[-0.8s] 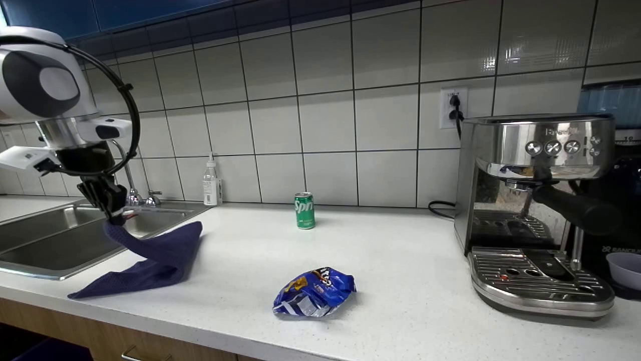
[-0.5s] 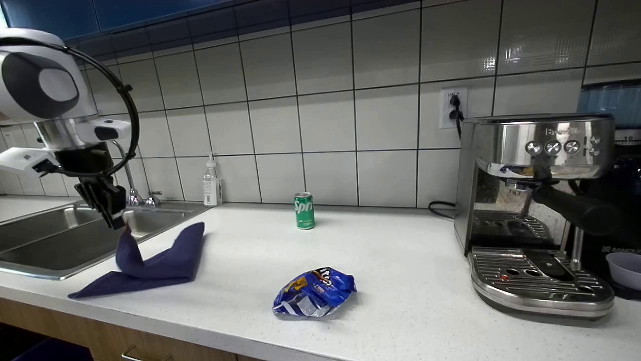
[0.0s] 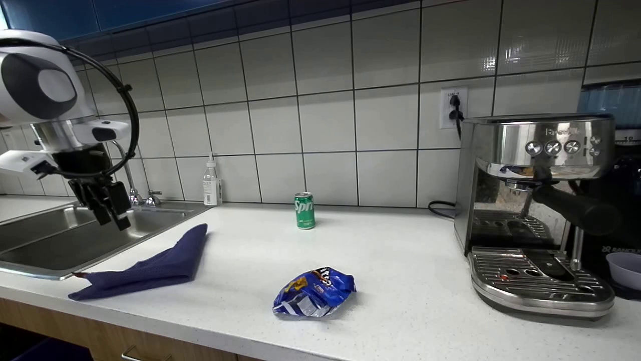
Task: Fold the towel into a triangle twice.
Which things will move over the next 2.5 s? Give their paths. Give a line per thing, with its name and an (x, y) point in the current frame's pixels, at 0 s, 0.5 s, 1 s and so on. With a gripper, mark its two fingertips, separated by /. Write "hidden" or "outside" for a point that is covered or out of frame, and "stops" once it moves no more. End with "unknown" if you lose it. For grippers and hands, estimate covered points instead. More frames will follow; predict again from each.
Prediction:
gripper: (126, 226)/(107, 223) (128, 227)/(104, 223) (144, 228)/(122, 223) (166, 226)/(147, 221) (189, 225)/(170, 220) (203, 224)/(181, 221)

